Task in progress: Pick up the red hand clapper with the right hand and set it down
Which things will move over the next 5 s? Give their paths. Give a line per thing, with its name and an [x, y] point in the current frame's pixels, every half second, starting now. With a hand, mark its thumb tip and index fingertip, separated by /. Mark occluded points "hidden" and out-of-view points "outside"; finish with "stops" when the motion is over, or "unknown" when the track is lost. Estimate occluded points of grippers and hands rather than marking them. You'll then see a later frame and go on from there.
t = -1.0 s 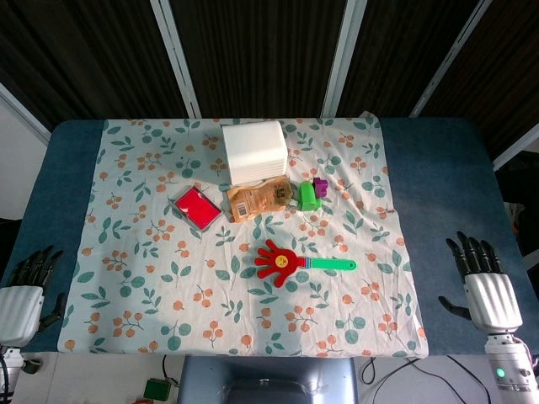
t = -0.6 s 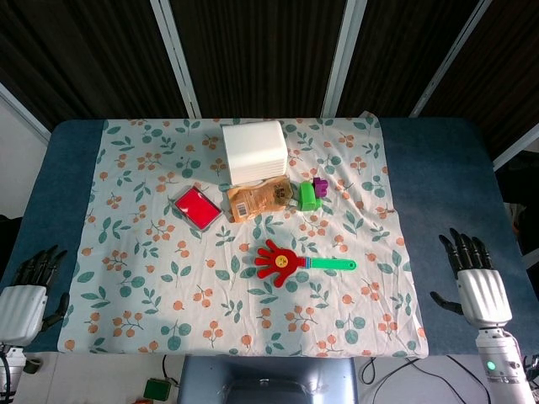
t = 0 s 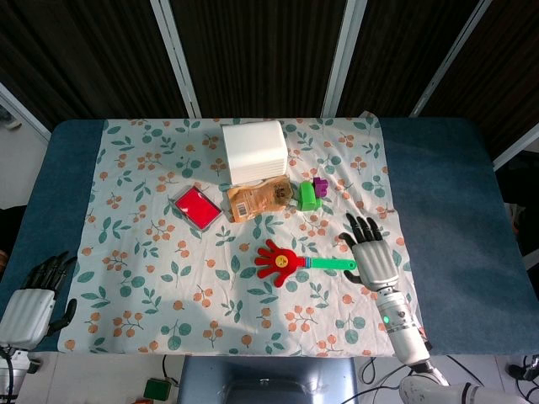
red hand clapper with green handle: [299, 263] [299, 263] [299, 263] [299, 263] [298, 261] [294, 256] [287, 251] [288, 245] [298, 243] [293, 249] [327, 228]
right robot hand: [345, 272]/[339, 237] [323, 272]/[318, 250] [320, 270]/[317, 254] [319, 269]/[317, 257] [318, 266]/[316, 255] [315, 260]/[311, 249] [309, 258]/[306, 247] [312, 256]/[310, 244] [320, 257]/[318, 244] [315, 261]/[312, 249] [346, 251]/[345, 237]

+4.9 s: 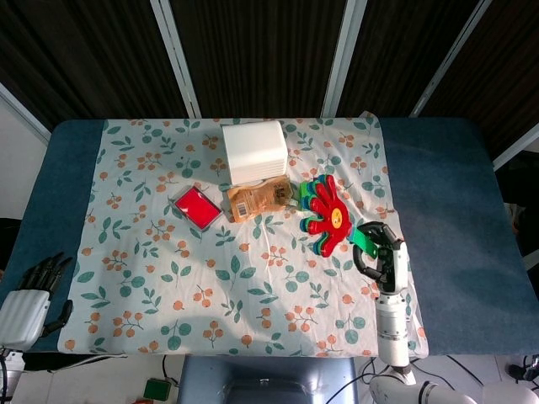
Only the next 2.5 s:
red hand clapper with green handle: [338, 222] [286, 250] [286, 258] [291, 262] stops
right robot hand: [355, 248]/[355, 234] [309, 261]/[306, 248] [307, 265]/[303, 252] [321, 270]/[315, 229] [370, 281]/[365, 236] [438, 297]/[446, 244]

